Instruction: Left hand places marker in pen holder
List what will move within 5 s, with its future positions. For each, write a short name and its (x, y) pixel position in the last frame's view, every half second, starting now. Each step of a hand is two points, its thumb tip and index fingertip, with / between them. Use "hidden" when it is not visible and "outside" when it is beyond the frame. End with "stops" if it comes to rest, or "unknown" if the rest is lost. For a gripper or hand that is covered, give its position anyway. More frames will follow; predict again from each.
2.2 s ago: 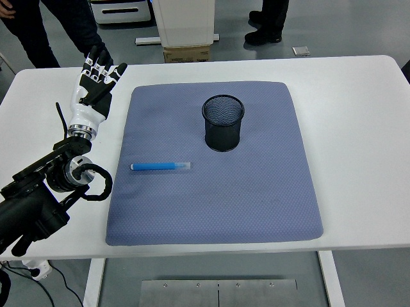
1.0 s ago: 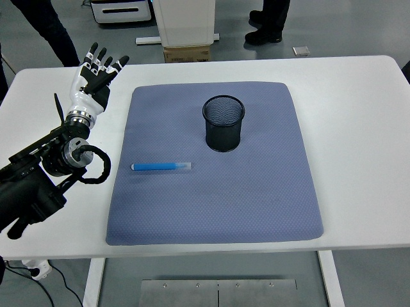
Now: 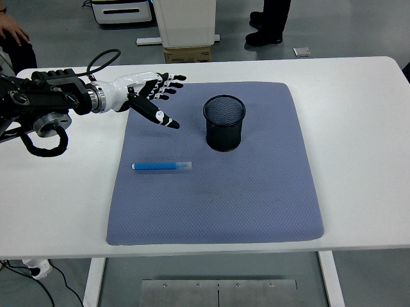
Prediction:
blue marker: (160, 166) (160, 166) (160, 166) (160, 166) (160, 166) (160, 167) (164, 167) (164, 165) (164, 159) (164, 145) (169, 122)
left robot hand: (179, 127)/(186, 78) (167, 167)/(191, 121) (165, 181)/(195, 135) (169, 181)/(193, 151) (170, 179)/(191, 161) (168, 175)/(183, 166) (168, 173)/(179, 169) (167, 171)/(178, 167) (167, 165)/(177, 161) (169, 151)/(179, 148) (174, 129)/(184, 125)
bystander's hand: (29, 38)/(29, 43) (36, 42)/(34, 50) (39, 40)/(38, 48) (41, 40)/(40, 48) stops

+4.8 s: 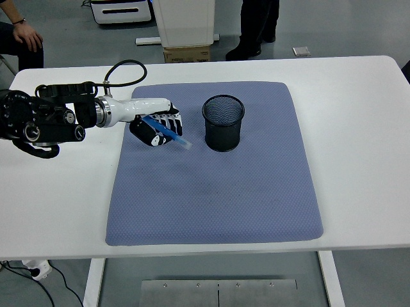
blue marker: (166, 132) (173, 106) (201, 89) (223, 81) (227, 80) (233, 80) (239, 82) (239, 86) (227, 114) (225, 120) (225, 120)
left robot hand: (171, 139)/(181, 135) (179, 113)/(189, 108) (207, 96)/(219, 90) (229, 89)/(240, 79) (233, 87)/(243, 75) (239, 85)/(246, 71) (244, 88)/(251, 72) (244, 91)/(249, 76) (248, 91)/(247, 63) (225, 68)/(205, 20) (176, 65)/(147, 20)

